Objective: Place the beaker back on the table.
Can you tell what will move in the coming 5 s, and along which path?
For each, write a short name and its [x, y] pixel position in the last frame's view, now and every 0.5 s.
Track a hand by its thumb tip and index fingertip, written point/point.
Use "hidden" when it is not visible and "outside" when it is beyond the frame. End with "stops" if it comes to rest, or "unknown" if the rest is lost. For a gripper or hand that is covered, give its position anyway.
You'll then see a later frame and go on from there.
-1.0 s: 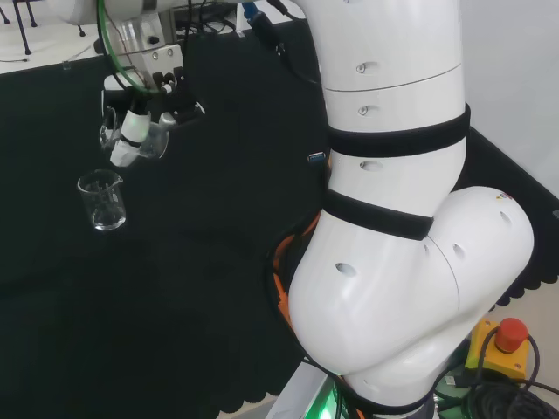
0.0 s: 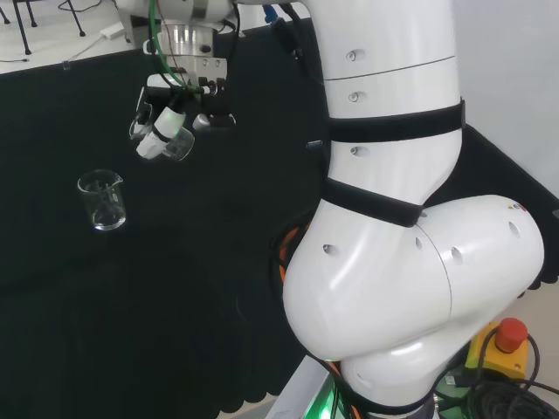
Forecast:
clear glass beaker: [162, 136] [169, 147] [177, 163] [178, 167] [179, 170] [181, 167] [182, 165] [182, 167] [183, 170] stops
white and black robot hand: [144, 152]/[139, 121] [150, 159]/[147, 131] [160, 177]/[156, 148] [159, 179]/[158, 150] [159, 180]/[160, 152] [160, 177]/[162, 149] [161, 175]/[163, 148] [161, 178]/[163, 150] [162, 181]/[165, 153] [163, 184]/[166, 155] [167, 181]/[166, 155]

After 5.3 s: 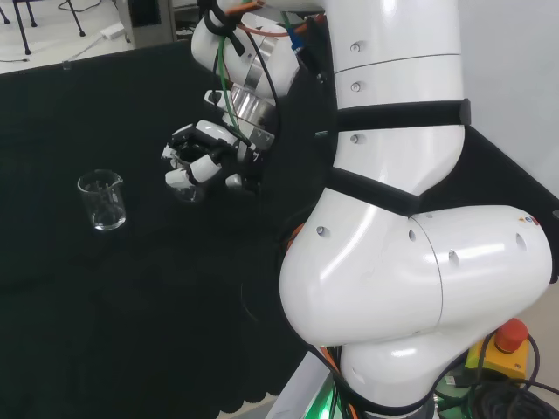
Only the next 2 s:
white and black robot hand: [169, 179]/[166, 155] [174, 176]/[166, 148] [171, 171]/[161, 138] [169, 162]/[159, 126] [173, 153]/[164, 114]

